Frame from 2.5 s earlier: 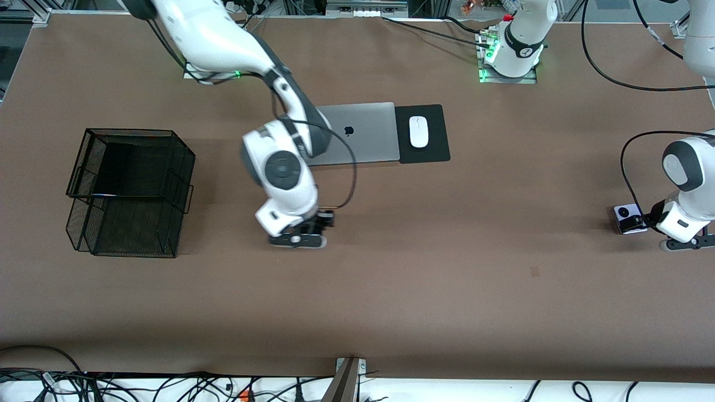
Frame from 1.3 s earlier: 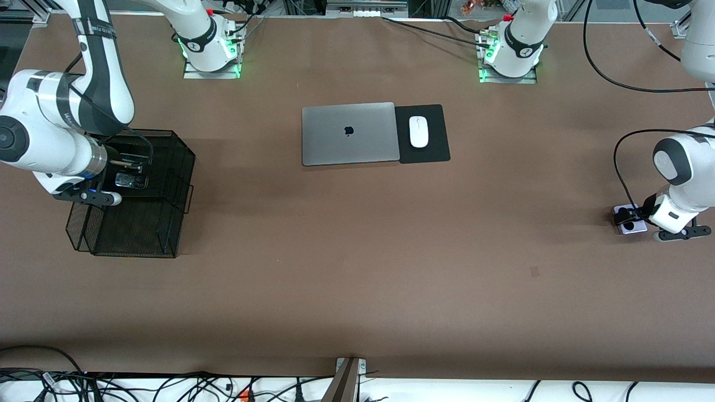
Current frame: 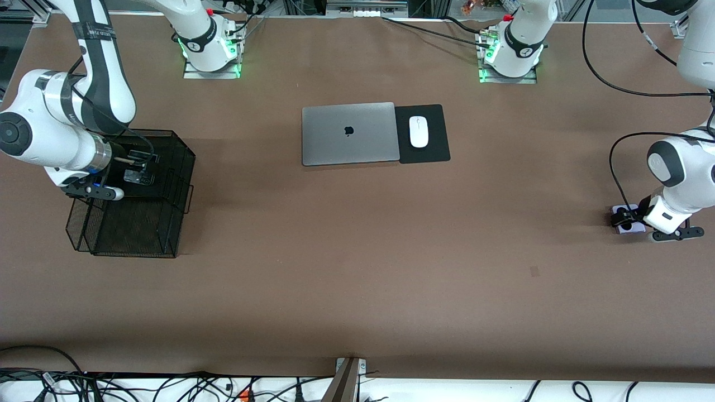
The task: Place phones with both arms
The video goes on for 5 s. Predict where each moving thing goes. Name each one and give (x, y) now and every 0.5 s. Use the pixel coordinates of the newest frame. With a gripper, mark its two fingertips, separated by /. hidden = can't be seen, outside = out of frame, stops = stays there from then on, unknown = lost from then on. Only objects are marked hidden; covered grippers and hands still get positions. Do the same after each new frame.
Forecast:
lavender flip phone: (630, 219) (633, 221) (637, 225) (629, 240) (580, 253) (532, 251) hidden hidden hidden hidden hidden
robot's left gripper: (614, 224)/(639, 221) (614, 225)/(639, 222) (623, 229)/(649, 226) (620, 248)/(649, 247) (564, 260)/(595, 259) (487, 251)/(515, 248) (412, 238)/(439, 233) (375, 238)/(401, 236) (345, 215)/(370, 215) (338, 220)/(363, 217) (336, 220)/(364, 217)
robot's right gripper: (130, 165)/(155, 170) (125, 165)/(156, 171) (107, 174)/(142, 179) (109, 182)/(146, 186) (111, 189)/(149, 194) stops

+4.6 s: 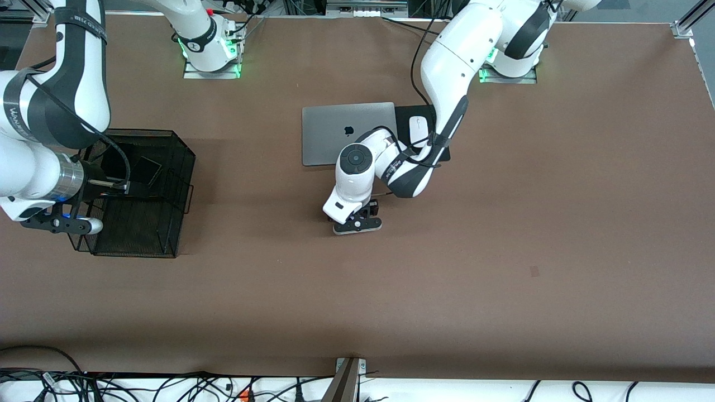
robot's left gripper: (338, 220)/(363, 217) (338, 219)/(366, 215) (368, 209)/(401, 207) (489, 221)/(530, 221) (590, 207)/(638, 209) (607, 163)/(658, 165) (600, 137)/(649, 140) (591, 124)/(639, 128) (585, 132)/(632, 136) stops
robot's right gripper: (109, 188)/(146, 193) (109, 188)/(146, 193) (114, 188)/(151, 193) (211, 204)/(247, 205) (306, 211)/(340, 209) (337, 214)/(367, 210) (337, 214)/(366, 209) (342, 217)/(370, 212) (341, 217)/(369, 212) stops

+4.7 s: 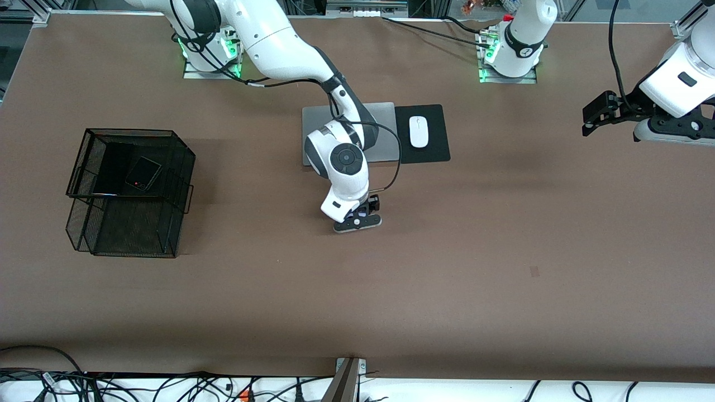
lavender flip phone: hidden hidden hidden (108, 233) (115, 236) (125, 224) (122, 220) (127, 222) stops
robot's right gripper: (343, 218)/(367, 214) (326, 230)/(353, 227) (217, 230)/(250, 229) (111, 232)/(145, 233) (102, 238)/(133, 237) (113, 224)/(140, 224) (110, 219)/(137, 219) (112, 222)/(138, 222) (102, 233)/(134, 232) (94, 226)/(128, 225) (79, 195)/(114, 193)

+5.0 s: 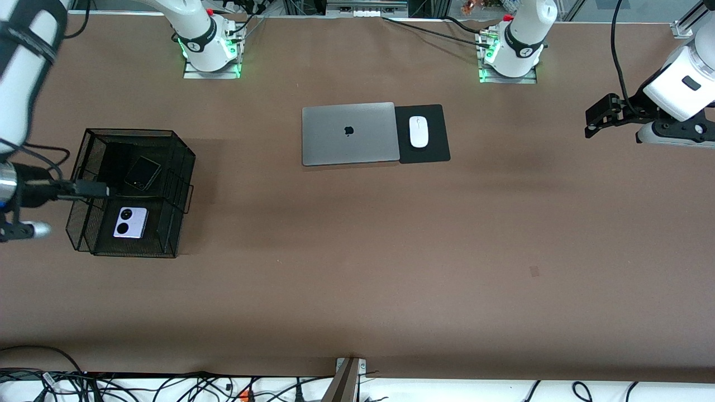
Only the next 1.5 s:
robot's right gripper: (80, 196)/(114, 193) (70, 171)/(104, 172) (70, 171)/(107, 172) (61, 173)/(102, 175)

